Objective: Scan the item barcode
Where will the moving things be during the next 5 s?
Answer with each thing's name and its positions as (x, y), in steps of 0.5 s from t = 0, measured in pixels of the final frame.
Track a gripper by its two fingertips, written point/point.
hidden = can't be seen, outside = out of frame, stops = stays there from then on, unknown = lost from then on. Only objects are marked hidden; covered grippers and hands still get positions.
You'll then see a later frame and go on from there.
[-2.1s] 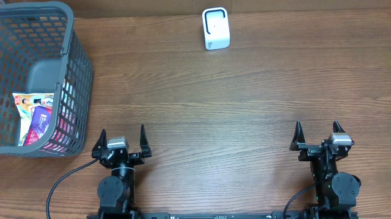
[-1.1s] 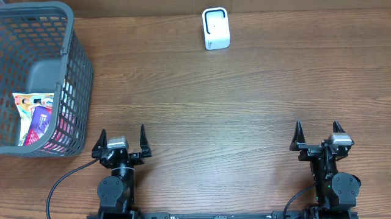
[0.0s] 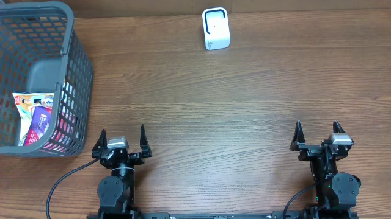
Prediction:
pink and purple Carefree pack: (48, 128) (48, 128) (48, 128) (48, 128) (48, 128) (48, 128) (48, 128) (48, 128) (48, 128) (44, 126) (39, 124)
robot's left gripper: (106, 131)/(139, 126) (106, 131)/(139, 126) (121, 125)/(152, 126) (143, 121)/(169, 141) (117, 105)/(157, 120) (67, 85)/(110, 75) outside outside/(9, 85) (20, 120)/(42, 96) (42, 129)/(61, 113) (47, 120)/(47, 120)

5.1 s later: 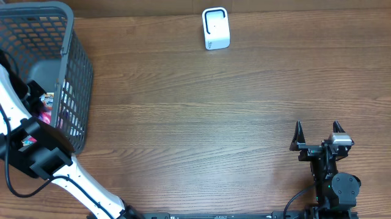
pink and purple Carefree pack: (38, 124) (66, 82) (142, 57) (178, 82) (199, 97) stops
robot's left gripper: (43, 115)/(43, 115) outside (157, 67)/(157, 67) (179, 95)/(200, 98) (101, 46)/(140, 37) outside/(18, 80) (34, 104)/(55, 81) (46, 119)/(67, 105) (58, 114)/(63, 109) (65, 120)/(68, 118) (52, 94)/(52, 94)

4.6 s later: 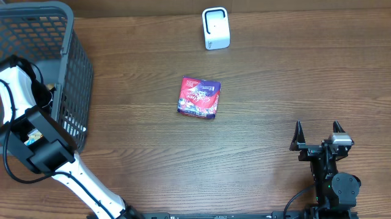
small orange tissue pack: hidden hidden hidden hidden hidden (233, 48) (246, 91) (254, 116) stops
white tube with gold cap: (65, 111) (64, 103) (63, 95) (63, 88) (63, 88) (63, 88) (63, 88) (63, 88) (63, 88) (63, 88) (62, 83)
robot's left gripper: (67, 119)/(67, 119) (42, 76)/(42, 76) (24, 45)/(24, 45) (30, 69)/(30, 69) (69, 38)/(69, 38) (232, 76)/(232, 76) (237, 107)/(247, 108) (217, 80)/(232, 78) outside/(21, 46) (9, 91)/(32, 67) (51, 92)/(74, 76)

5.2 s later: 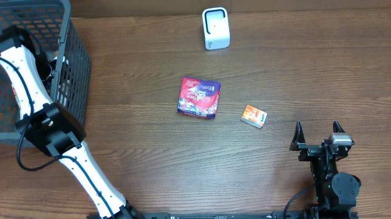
grey plastic basket: (39, 69) (39, 69) (39, 69) (40, 74) (42, 80) stops
white tube with gold cap: (61, 80) (61, 80) (61, 80) (62, 84) (64, 90) (64, 91) (64, 91) (64, 91) (64, 91) (65, 90) (61, 83)
yellow and white snack bag: (35, 110) (35, 110) (35, 110) (35, 113) (36, 118) stops
robot's left gripper: (55, 96)/(76, 83) (43, 79)/(52, 73) (29, 111)/(29, 111) (21, 131)/(21, 131) (26, 143)/(26, 143) (21, 121)/(21, 121) outside (18, 90)/(39, 71) (49, 96)/(67, 82) (55, 93)/(73, 82) (71, 97)/(72, 96)

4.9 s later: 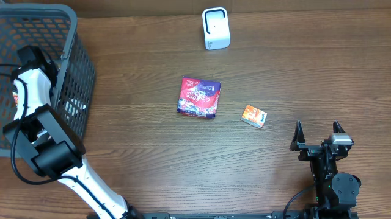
white tube with gold cap: (66, 87) (41, 65) (31, 46) (174, 78) (222, 101) (232, 115) stops
robot's left gripper: (72, 96)/(73, 95) (47, 74)/(48, 73) (34, 49)/(35, 49) (182, 82)/(183, 82) (231, 109)/(231, 109) (221, 98)/(234, 96) (129, 49)/(161, 43) outside/(18, 77) (14, 112)/(39, 90) (39, 125)/(58, 111) (41, 138)/(59, 124)

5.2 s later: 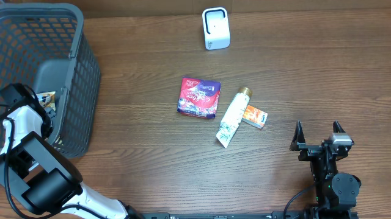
yellow and white snack bag: (40, 119) (31, 85) (46, 68) (44, 105) (43, 119) (43, 119) (42, 119) (41, 119) (37, 107) (73, 69) (137, 38)
robot's left gripper: (48, 133)/(51, 130) (37, 95)/(37, 95) (32, 71)/(32, 71) (10, 72)/(10, 72) (8, 98)/(30, 75) (42, 110)/(64, 97) (41, 117)/(65, 106) (50, 124)/(66, 117) (56, 108)/(56, 108) (23, 59)/(23, 59) (141, 40)/(141, 40)

